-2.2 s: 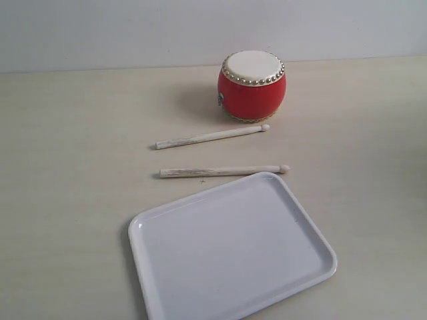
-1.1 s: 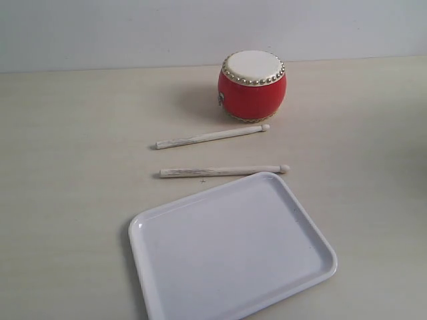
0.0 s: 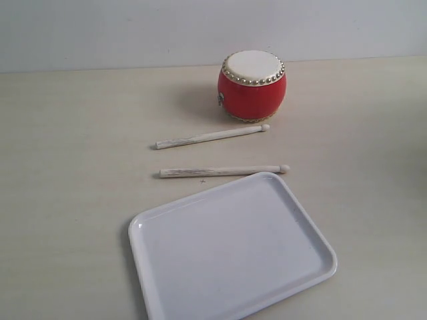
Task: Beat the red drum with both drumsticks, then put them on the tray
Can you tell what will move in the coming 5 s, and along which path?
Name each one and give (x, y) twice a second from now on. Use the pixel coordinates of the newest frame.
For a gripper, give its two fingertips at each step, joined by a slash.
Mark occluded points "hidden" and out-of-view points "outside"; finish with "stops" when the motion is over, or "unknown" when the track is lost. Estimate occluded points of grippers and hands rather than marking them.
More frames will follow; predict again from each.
wooden drumstick: (211, 137) (211, 137) (211, 137) (211, 137) (211, 137) (211, 137) (211, 137) (210, 132) (209, 131) (210, 132) (211, 125)
robot's left gripper: outside outside (13, 40)/(14, 40) (104, 122)/(104, 122) (148, 109)/(148, 110) (168, 120)/(168, 121) (179, 121)/(180, 136) (178, 133)/(179, 148) (181, 126)/(182, 141) (180, 133)/(182, 147) (179, 137)/(179, 145)

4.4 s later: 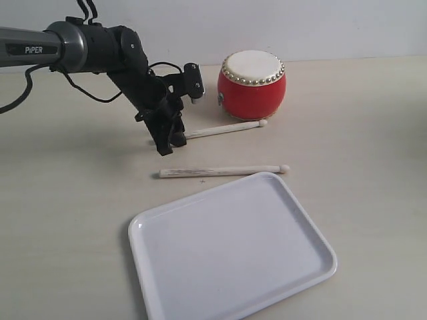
wooden drumstick: (209, 131) (211, 137) (209, 76) (196, 67) (161, 125) (163, 98) (165, 72) (199, 103) (191, 95) (182, 88) (180, 86)
robot's left gripper: (180, 133)/(182, 147) (180, 138)/(180, 146) (172, 86)/(175, 93) (164, 102)/(172, 107) (135, 166)/(144, 170) (143, 152)/(153, 154) (154, 115)/(163, 116) (181, 152)/(189, 153) (180, 141)/(189, 142) (169, 135)/(178, 135) (169, 130)/(178, 129)
robot's right gripper: outside outside outside outside outside outside (287, 112)/(289, 114) (211, 127)/(232, 141) (183, 108)/(211, 129) (184, 105)/(212, 131) (184, 100)/(213, 126)

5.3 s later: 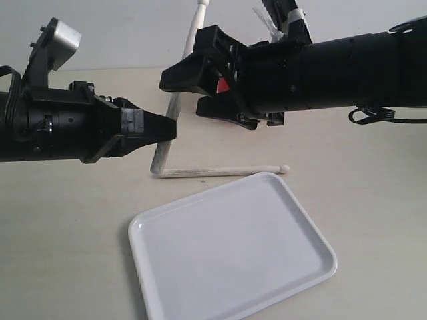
wooden drumstick: (179, 86) (179, 85) (179, 85) (179, 85) (183, 87) (238, 49) (329, 79) (354, 90) stops
robot's left gripper: (169, 130)/(178, 129) (169, 129)/(178, 128) (169, 128)/(178, 128) (169, 128)/(178, 128) (169, 129)/(178, 128) (154, 101)/(180, 97) (124, 83)/(143, 85) (153, 125)/(155, 155) (191, 154)/(189, 181) (195, 154)/(191, 180) (195, 162)/(191, 187)
robot's right gripper: (157, 81)/(192, 108) (150, 97)/(185, 123) (141, 91)/(174, 117) (148, 101)/(167, 116) (152, 105)/(161, 112) (211, 64)/(219, 71) (322, 106)/(331, 106) (333, 125)/(342, 124) stops

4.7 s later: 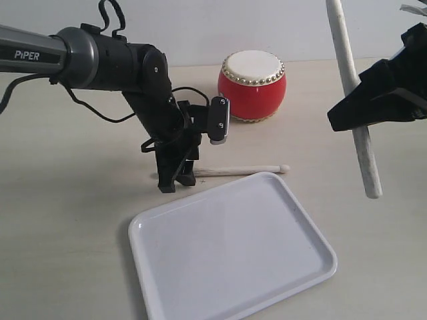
wooden drumstick: (352, 90) (352, 90) (354, 90) (362, 121) (373, 115) (362, 66) (351, 17) (341, 36) (330, 73) (322, 103) (320, 104)
wooden drumstick: (223, 171) (223, 173) (220, 135) (191, 64) (160, 43) (153, 32) (146, 21) (150, 43) (158, 73) (162, 98) (175, 67)
white tray: (229, 248) (229, 248) (228, 271) stops
robot's left gripper: (195, 160)/(190, 186) (193, 171)/(191, 183) (189, 134)/(190, 143) (160, 72)/(167, 79) (131, 74)/(141, 81) (103, 78)/(113, 84) (120, 50)/(130, 56) (140, 68)/(149, 71) (140, 101)/(149, 105) (140, 110)/(149, 114) (164, 71)/(173, 74)
robot's right gripper: (330, 123)/(339, 122) (330, 124)/(339, 122) (330, 112)/(339, 111) (346, 160)/(355, 159) (372, 148)/(382, 147) (358, 81)/(369, 79) (332, 22)/(342, 21) (320, 12)/(330, 12) (317, 120)/(326, 118) (319, 125)/(328, 123) (317, 125)/(326, 123)

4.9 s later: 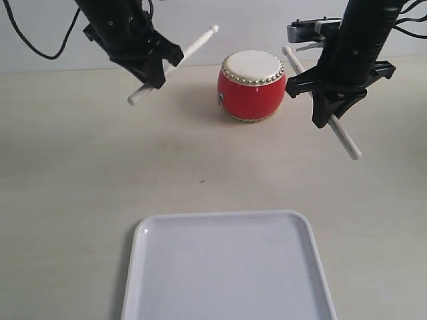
wooden drumstick: (322, 103) (314, 108) (305, 98) (296, 84) (295, 79) (289, 96) (282, 120) (283, 97) (293, 53) (306, 53) (322, 67)
wooden drumstick: (173, 65) (185, 78) (192, 87) (190, 77) (191, 91) (175, 52) (160, 19) (168, 39) (193, 80) (189, 80) (159, 65)
robot's left gripper: (153, 82)/(162, 86) (173, 98)/(181, 101) (171, 103)/(179, 106) (171, 101)/(179, 103) (176, 105)/(184, 109) (162, 67)/(170, 70) (140, 34)/(149, 37) (145, 42)/(153, 45) (183, 105)/(191, 108) (168, 80)/(175, 82) (142, 99)/(150, 102)
robot's right gripper: (318, 125)/(327, 123) (314, 117)/(323, 116) (304, 119)/(312, 118) (290, 147)/(298, 146) (290, 89)/(298, 88) (283, 108)/(291, 107) (271, 126)/(279, 126) (272, 126)/(280, 126) (288, 72)/(296, 72) (291, 56)/(300, 55) (311, 99)/(321, 98)

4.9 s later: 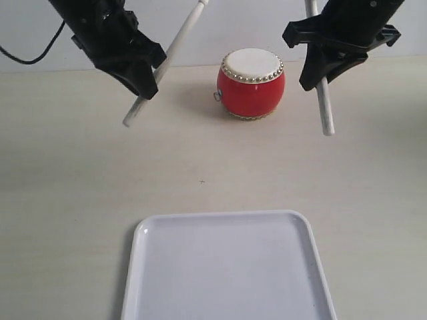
wooden drumstick: (318, 62) (338, 87) (358, 113) (334, 154) (280, 206) (242, 238) (228, 240) (224, 243) (226, 248) (226, 252) (225, 253)
wooden drumstick: (166, 60) (128, 83) (91, 106) (70, 113) (61, 111) (56, 109) stops
robot's left gripper: (145, 92)/(153, 95) (119, 141)/(129, 143) (81, 181)/(92, 184) (69, 165)/(80, 169) (65, 176)/(76, 180) (61, 167)/(72, 170) (61, 167)/(72, 170) (60, 163)/(71, 166) stops
robot's right gripper: (305, 87)/(314, 86) (338, 156)/(348, 154) (346, 173)/(357, 170) (328, 195)/(336, 187) (306, 240)/(307, 227) (271, 259)/(269, 246) (253, 250)/(251, 238) (251, 251)/(249, 237) (249, 259)/(247, 245) (251, 266)/(250, 249) (246, 273)/(250, 241)

